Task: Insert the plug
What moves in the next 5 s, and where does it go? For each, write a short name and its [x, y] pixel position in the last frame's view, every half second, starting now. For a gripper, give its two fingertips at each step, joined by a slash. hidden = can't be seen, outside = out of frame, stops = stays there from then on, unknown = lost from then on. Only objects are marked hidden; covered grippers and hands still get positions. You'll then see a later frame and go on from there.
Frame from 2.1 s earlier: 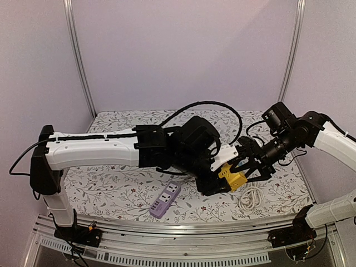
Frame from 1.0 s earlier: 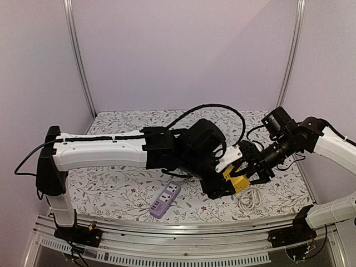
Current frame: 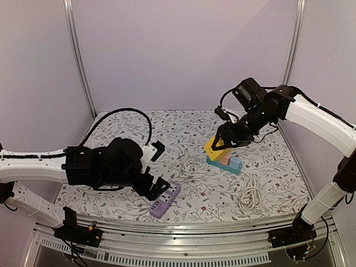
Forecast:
yellow cube plug adapter: [217, 149] [228, 154] [237, 156] [243, 156] [243, 157] [238, 160] [222, 174] [211, 186] [207, 189] [205, 189] [204, 189]
purple power strip: [165, 200] [165, 200] [165, 199] [173, 200] [185, 204] [188, 205] stops
coiled white power cord: [186, 166] [186, 166] [187, 166] [194, 169] [205, 174] [210, 175] hidden hidden hidden hidden hidden
robot's left gripper: [150, 170]/[169, 186] [150, 186]/[169, 200] [156, 194]/[168, 205] [166, 195]/[174, 203] [184, 200]/[191, 210] [184, 194]/[197, 211] [160, 173]/[180, 191] [130, 171]/[153, 184] [126, 172]/[149, 184] stops
robot's right gripper: [213, 149]/[225, 148] [220, 156]/[234, 153] [235, 156]/[249, 154] [238, 157]/[252, 154] [242, 158]/[256, 154] [235, 161]/[249, 158] [215, 176]/[228, 171] [204, 188]/[216, 183] [201, 191]/[213, 186] [199, 190]/[211, 186] [198, 190]/[210, 185]

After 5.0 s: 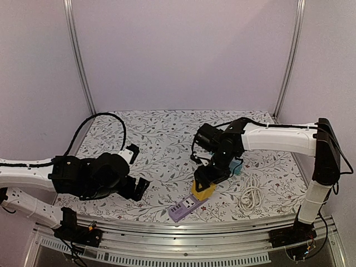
robot's left gripper: [126, 172]/[149, 184] [125, 173]/[148, 184] [122, 173]/[145, 185] [122, 173]/[144, 186] [122, 172]/[144, 186] [123, 172]/[145, 185] [125, 172]/[146, 187] [125, 170]/[147, 185] [126, 168]/[147, 183] [121, 162]/[142, 178] [119, 162]/[140, 177]
robot's right gripper: [198, 190]/[210, 185] [198, 193]/[211, 187] [198, 195]/[211, 187] [198, 197]/[210, 189] [194, 195]/[207, 187] [194, 197]/[207, 189] [194, 197]/[207, 190] [195, 197]/[211, 186] [192, 185]/[214, 170] [195, 155]/[215, 146] [187, 163]/[204, 156]

